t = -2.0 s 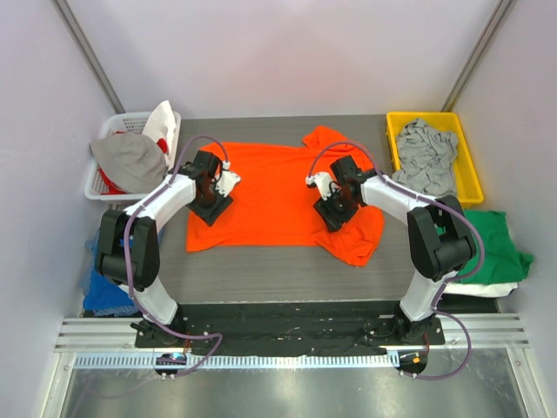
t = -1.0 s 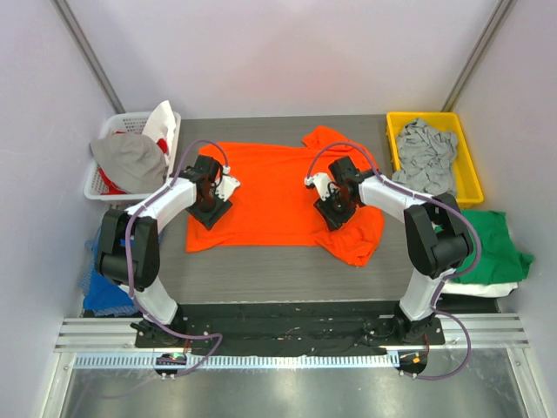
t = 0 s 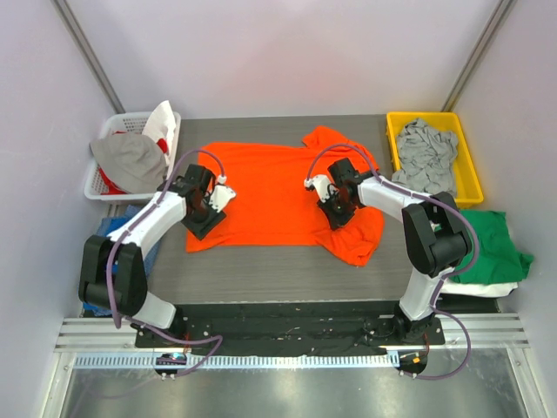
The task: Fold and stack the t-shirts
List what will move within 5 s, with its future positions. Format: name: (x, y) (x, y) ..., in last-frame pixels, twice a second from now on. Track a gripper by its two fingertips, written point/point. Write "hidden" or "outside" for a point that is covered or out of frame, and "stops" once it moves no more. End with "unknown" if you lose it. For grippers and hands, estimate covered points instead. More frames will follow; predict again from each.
orange t-shirt: (288, 195) (288, 195) (288, 195) (289, 195) (290, 193) (292, 188) (292, 184) stops
robot's left gripper: (192, 227)/(202, 238) (188, 251)/(197, 263) (189, 247)/(198, 259) (191, 250)/(193, 252) (194, 242)/(195, 242) (196, 223)/(196, 224) (199, 206)/(199, 207) (200, 190)/(200, 190) (202, 188)/(202, 188) (190, 197)/(190, 197) (189, 212)/(189, 212)
robot's right gripper: (333, 228)/(333, 228) (333, 229)/(333, 229) (333, 229)/(333, 229) (333, 229)/(333, 229) (339, 227)/(339, 227) (347, 208)/(347, 208) (342, 187)/(342, 187) (343, 182)/(343, 182) (344, 180)/(344, 180) (344, 186)/(344, 186) (346, 192)/(346, 192)

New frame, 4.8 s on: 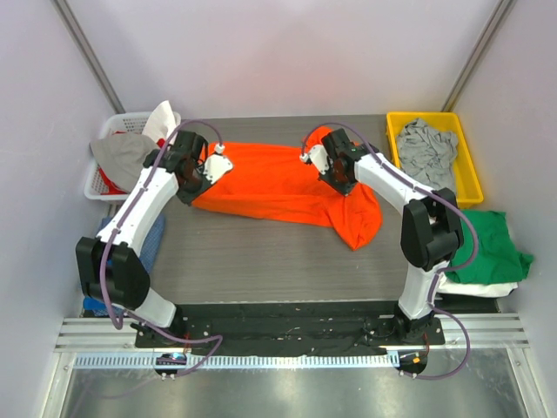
robot's left gripper: (189, 200)/(189, 200) (189, 214)/(189, 214) (194, 215)/(194, 215) (195, 208)/(195, 208) (200, 203)/(200, 203) (200, 204)/(201, 204) (201, 204)/(201, 204) (201, 201)/(202, 201) (202, 186)/(202, 186) (199, 182)/(203, 186) (197, 177)/(205, 186)
robot's right gripper: (345, 191)/(345, 191) (346, 193)/(346, 193) (347, 193)/(347, 193) (347, 193)/(347, 193) (345, 190)/(345, 190) (343, 179)/(343, 179) (344, 174)/(344, 174) (344, 170)/(344, 170) (343, 171)/(343, 171) (343, 173)/(343, 173) (338, 182)/(345, 169)

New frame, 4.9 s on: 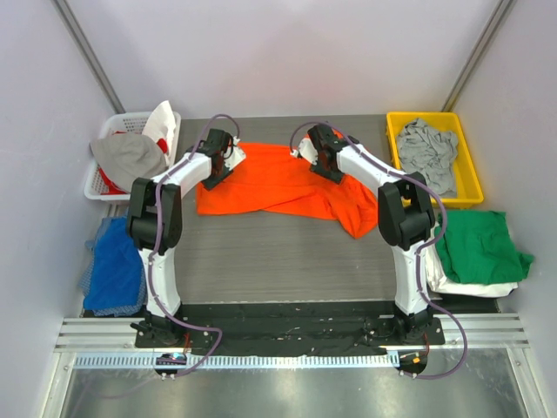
robot's left gripper: (198, 177)/(205, 186) (195, 176)/(204, 185) (199, 191)/(208, 199) (199, 192)/(207, 199) (199, 193)/(207, 200) (198, 194)/(206, 201) (198, 195)/(206, 202) (198, 197)/(205, 204) stops
robot's right gripper: (339, 178)/(344, 168) (347, 182)/(358, 170) (367, 203)/(376, 195) (362, 205)/(370, 197) (357, 205)/(365, 197) (348, 208)/(356, 200) (350, 207)/(356, 201) (353, 207)/(354, 206) (358, 202)/(358, 202) (367, 178)/(367, 178) (368, 174)/(368, 174)

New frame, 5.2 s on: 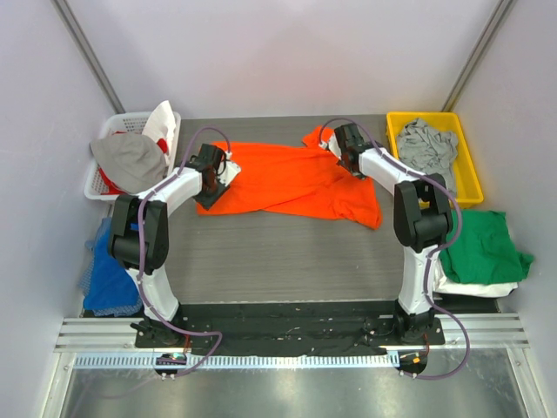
robot's left gripper: (199, 200)/(206, 207) (199, 200)/(206, 206) (199, 200)/(205, 206) (199, 200)/(206, 206) (198, 191)/(205, 197) (202, 189)/(209, 195) (203, 190)/(210, 196) (200, 188)/(206, 194) (198, 188)/(204, 194) (195, 196)/(201, 201) (192, 191)/(197, 197)
robot's right gripper: (370, 171)/(370, 171) (370, 167)/(370, 167) (366, 175)/(371, 167) (366, 178)/(375, 168) (365, 177)/(375, 167) (357, 196)/(367, 187) (354, 207)/(365, 197) (355, 209)/(365, 199) (363, 218)/(373, 208) (368, 221)/(378, 211) (374, 222)/(384, 211)

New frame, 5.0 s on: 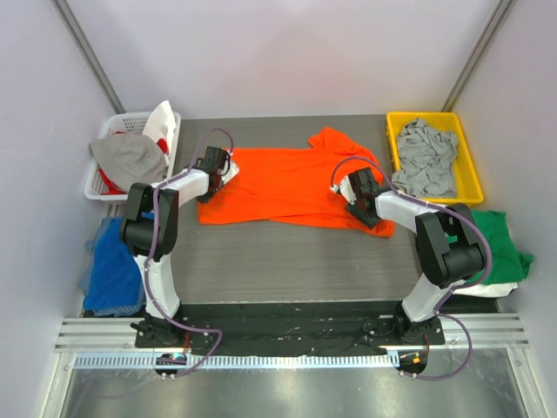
orange t-shirt: (298, 185) (298, 185) (298, 185) (298, 185) (297, 192) (295, 204) (292, 220) (293, 229) (296, 238) stops
robot's left gripper: (191, 191)/(197, 197) (192, 184)/(199, 190) (207, 196)/(214, 202) (210, 204)/(217, 210) (210, 210)/(216, 216) (206, 224)/(213, 231) (204, 244)/(210, 251) (197, 255)/(203, 263) (195, 254)/(202, 263) (205, 223)/(213, 232) (213, 208)/(222, 216)
robot's right gripper: (374, 222)/(383, 211) (372, 219)/(382, 208) (361, 204)/(376, 191) (356, 209)/(371, 196) (356, 222)/(370, 207) (352, 234)/(365, 218) (350, 252)/(361, 234) (356, 260)/(367, 242) (364, 270)/(374, 251) (353, 225)/(366, 206) (336, 174)/(352, 165)

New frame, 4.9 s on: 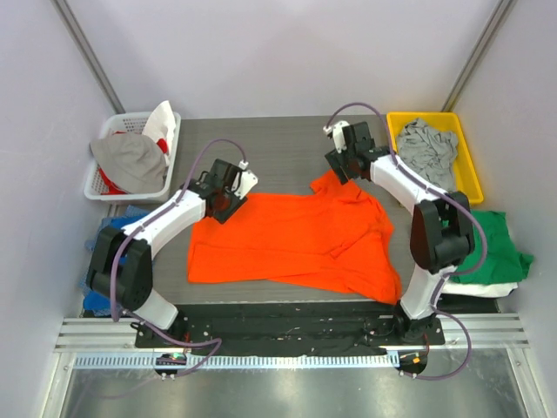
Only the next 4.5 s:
robot's left gripper: (213, 206)/(223, 215) (209, 207)/(219, 215) (207, 207)/(216, 215) (205, 208)/(214, 215) (203, 208)/(212, 215) (202, 208)/(211, 215) (196, 206)/(206, 213) (199, 189)/(208, 195) (204, 193)/(212, 198) (204, 194)/(212, 198)
robot's right gripper: (342, 176)/(360, 165) (325, 175)/(336, 170) (328, 175)/(338, 170) (329, 180)/(338, 176) (326, 176)/(339, 171) (327, 177)/(337, 172) (332, 173)/(332, 173) stops

